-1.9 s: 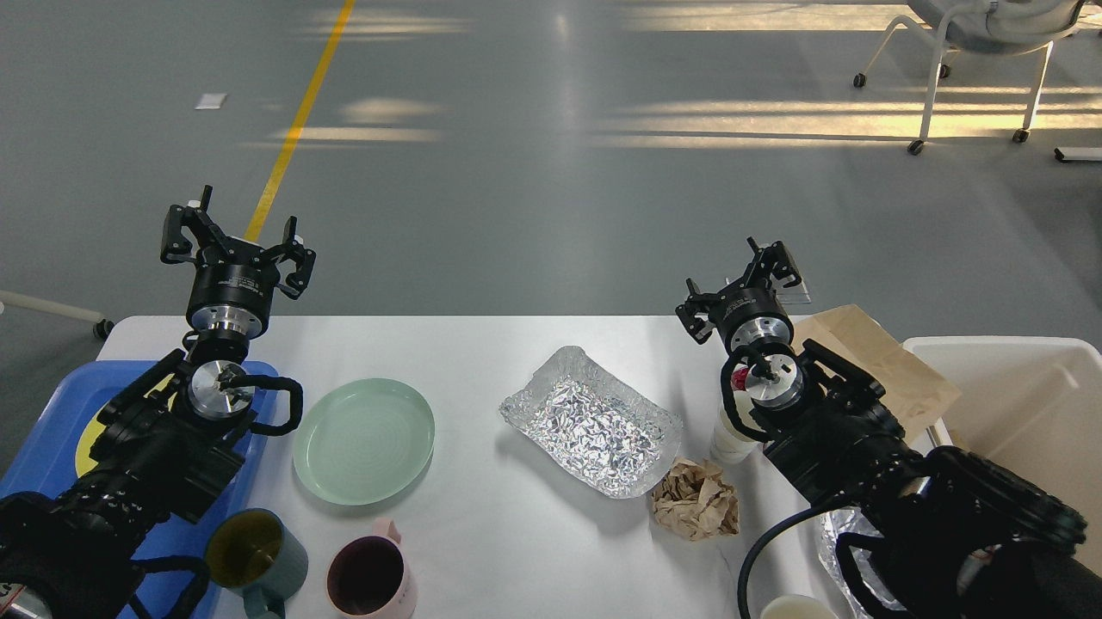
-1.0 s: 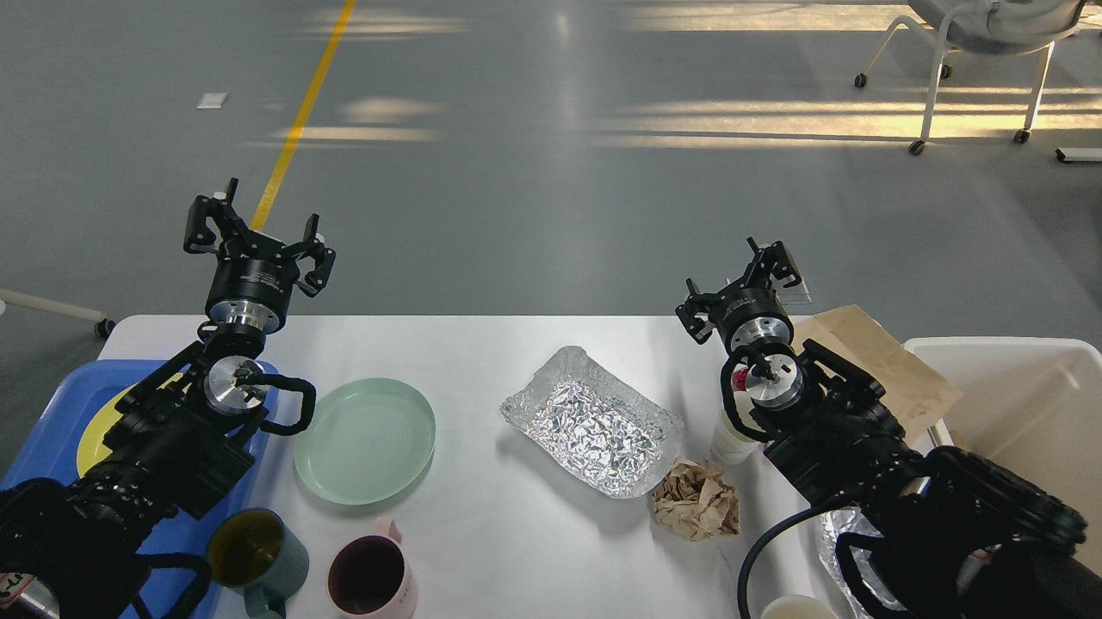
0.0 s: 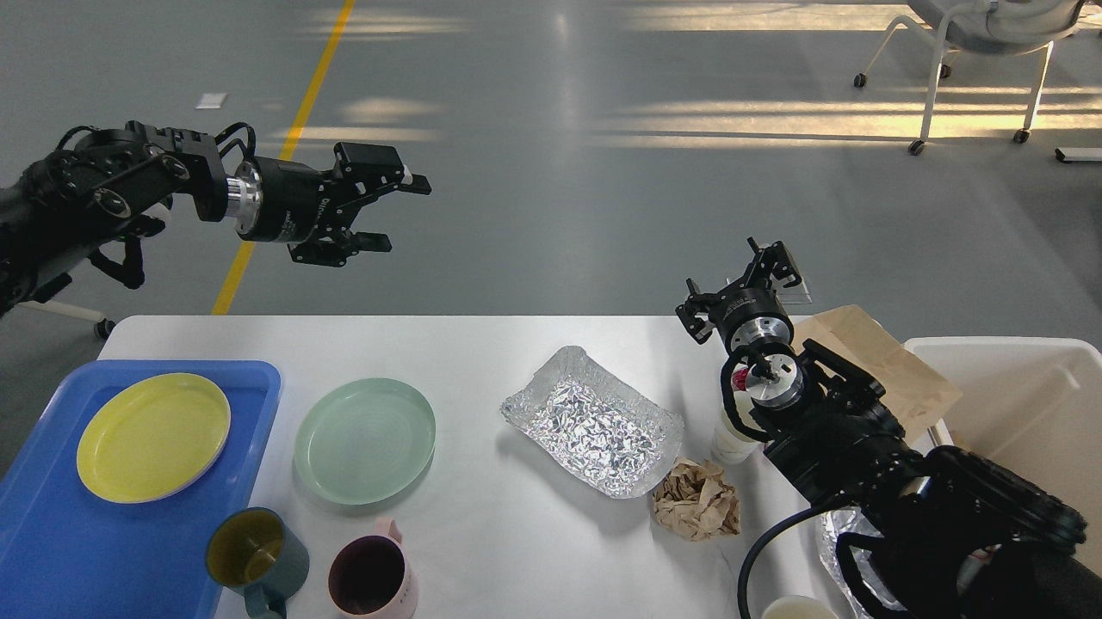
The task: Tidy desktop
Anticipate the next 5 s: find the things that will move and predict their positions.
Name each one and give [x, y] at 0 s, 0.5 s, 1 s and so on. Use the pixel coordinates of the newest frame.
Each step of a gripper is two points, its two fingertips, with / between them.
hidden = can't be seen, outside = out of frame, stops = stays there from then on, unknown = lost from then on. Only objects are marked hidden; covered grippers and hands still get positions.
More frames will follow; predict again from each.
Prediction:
robot's left gripper: [427, 187]/[390, 238] [373, 251]/[312, 294] [332, 315]/[251, 337] [262, 302]/[169, 298] [258, 195]/[157, 189] [250, 315]/[155, 312] [243, 449]/[162, 451] [263, 528]/[188, 530] [246, 534]/[177, 531] [248, 557]/[218, 555] [221, 557]/[221, 557]

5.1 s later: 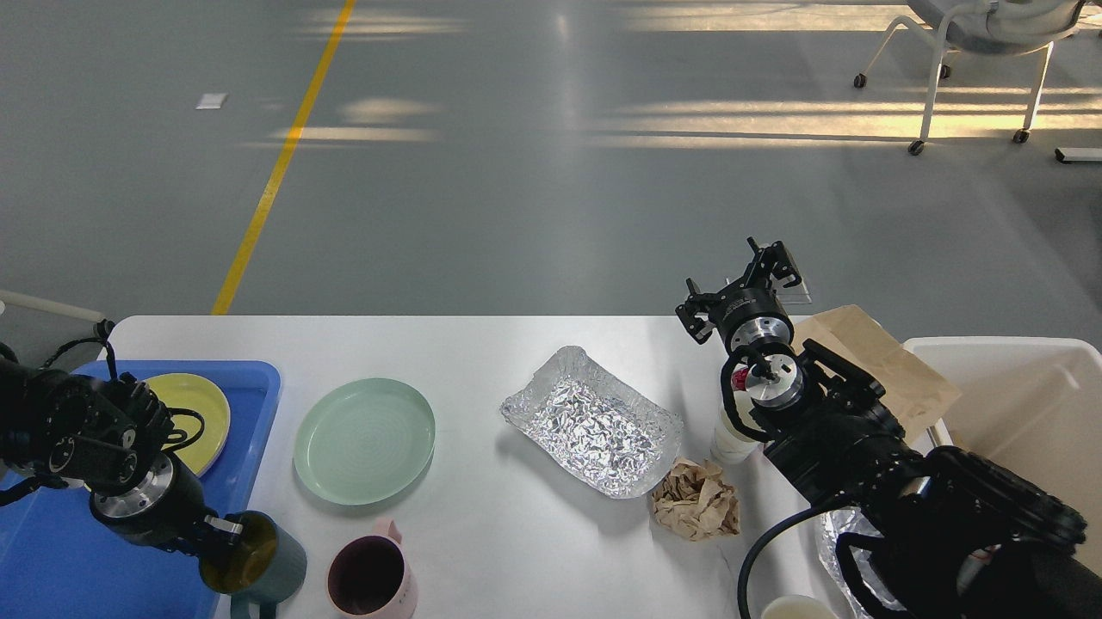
teal mug: [253, 562] [252, 533] [228, 445] [189, 287] [108, 369] [50, 485] [8, 554] [4, 572] [5, 577] [7, 592] [7, 593]
robot's left gripper: [218, 556]/[218, 556] [217, 525]/[217, 525] [188, 454]/[188, 454] [142, 212]/[142, 212] [78, 339]/[78, 339] outside outside outside outside outside outside

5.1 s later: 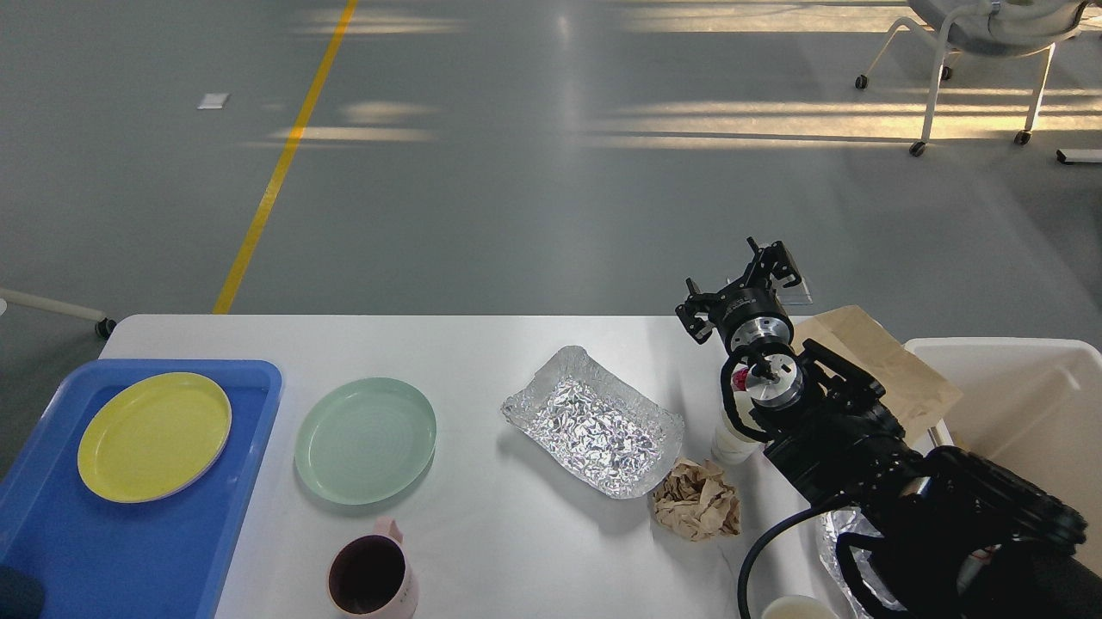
pink mug: [370, 578] [370, 578] [370, 578] [370, 578] [370, 578] [370, 578] [370, 578] [370, 576] [367, 567] [355, 537] [269, 317]
robot's left gripper: outside [146, 292]/[69, 317] [249, 94]/[164, 114] [288, 176]/[201, 188] [317, 401]/[244, 417] [334, 515]/[269, 526] [356, 554]/[294, 561] [356, 582]/[334, 582] [329, 578]/[329, 578] [324, 548]/[324, 548] [238, 334]/[238, 334]

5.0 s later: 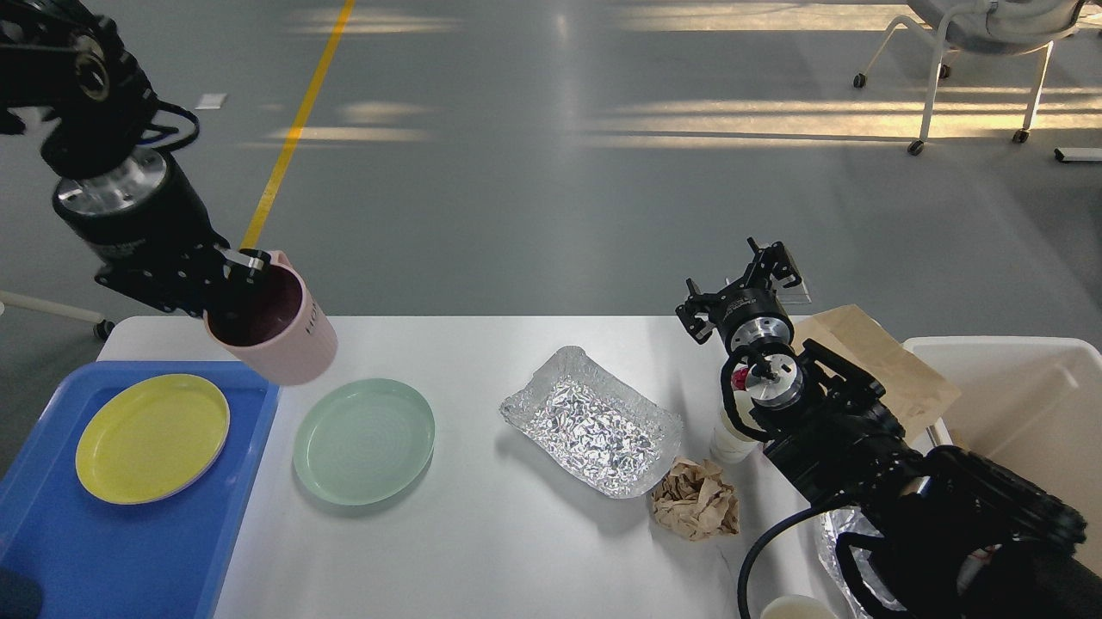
pink mug: [270, 320] [188, 173] [121, 425] [109, 530] [119, 552] [124, 572] stops
robot's left gripper: [241, 338]/[240, 338] [145, 182]/[145, 182] [80, 423]/[80, 423] [64, 540]/[63, 540] [85, 576]/[77, 577] [114, 573]/[53, 578] [114, 531]/[22, 542] [110, 339]/[10, 347] [202, 155]/[103, 155] [285, 112]/[186, 109] [294, 331]/[218, 331]

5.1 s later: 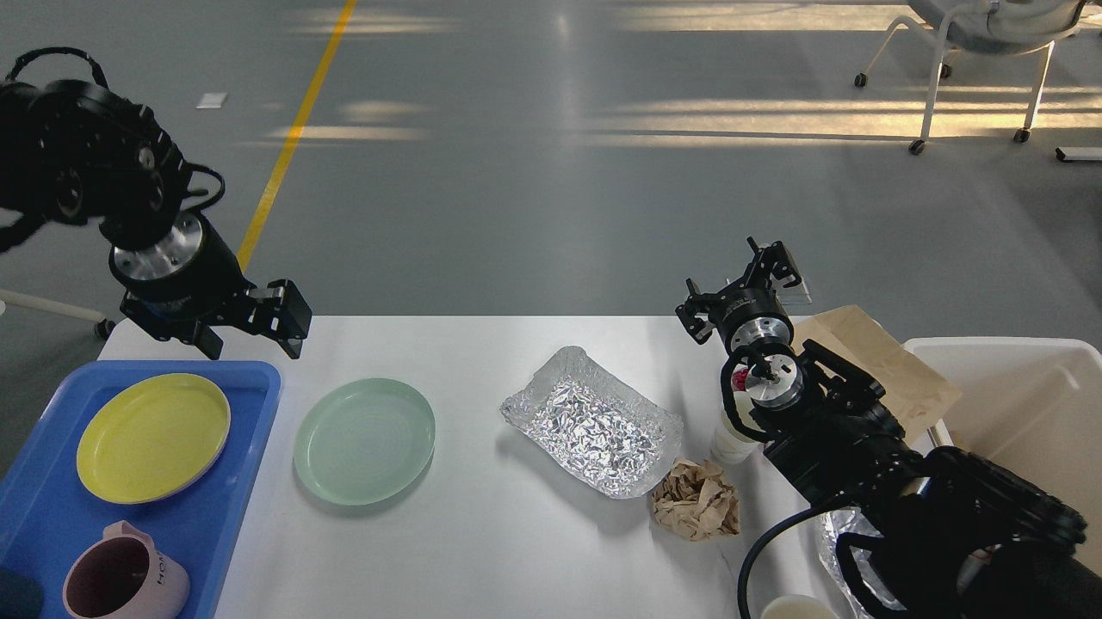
pale green plate: [363, 442] [363, 442] [363, 442] [363, 442] [363, 442] [363, 442] [363, 442] [374, 459] [377, 479] [345, 456] [310, 427]
robot's left gripper: [292, 352]/[220, 353] [325, 431]/[266, 437] [336, 457]/[282, 477] [335, 477]/[291, 495] [338, 478]/[306, 493] [330, 486]/[305, 497] [319, 485]/[305, 491] [312, 494]/[310, 494] [309, 499]/[309, 499] [275, 477]/[275, 477] [210, 435]/[210, 435]

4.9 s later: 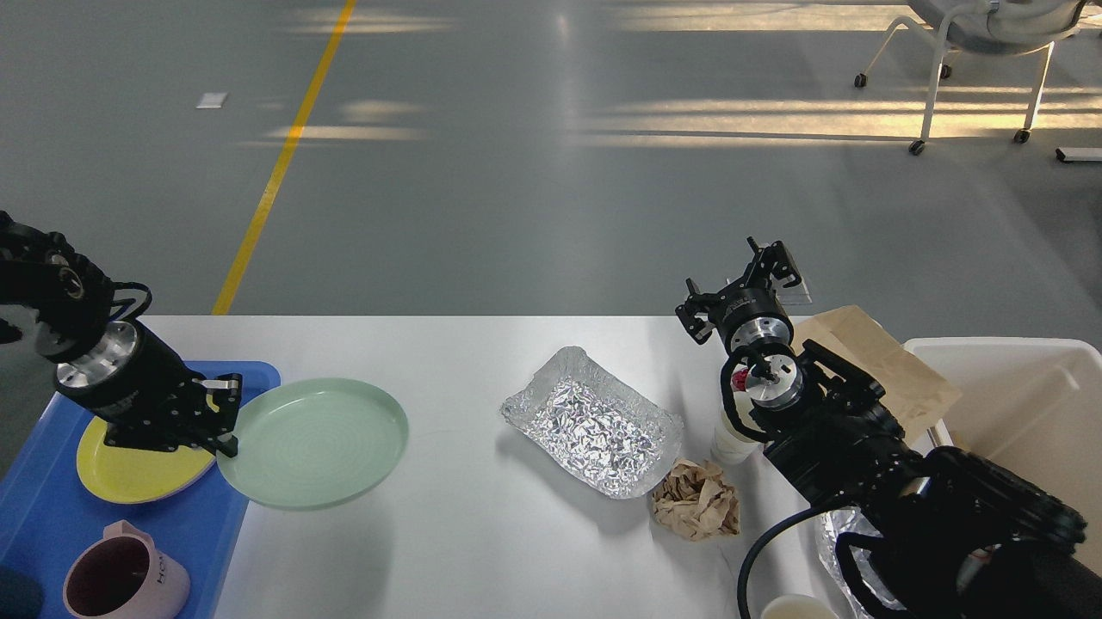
pale green plate: [312, 444] [300, 287] [278, 171] [182, 349] [154, 375] [132, 398] [139, 414] [148, 436] stops
robot's left gripper: [220, 443]/[220, 443] [185, 265]/[185, 265] [168, 118]/[168, 118] [64, 343]/[64, 343] [56, 374]/[56, 374] [38, 402]/[38, 402] [52, 419]/[43, 421] [59, 415]/[15, 425] [57, 412]/outside [135, 379]/[61, 397] [247, 179]/[172, 180]

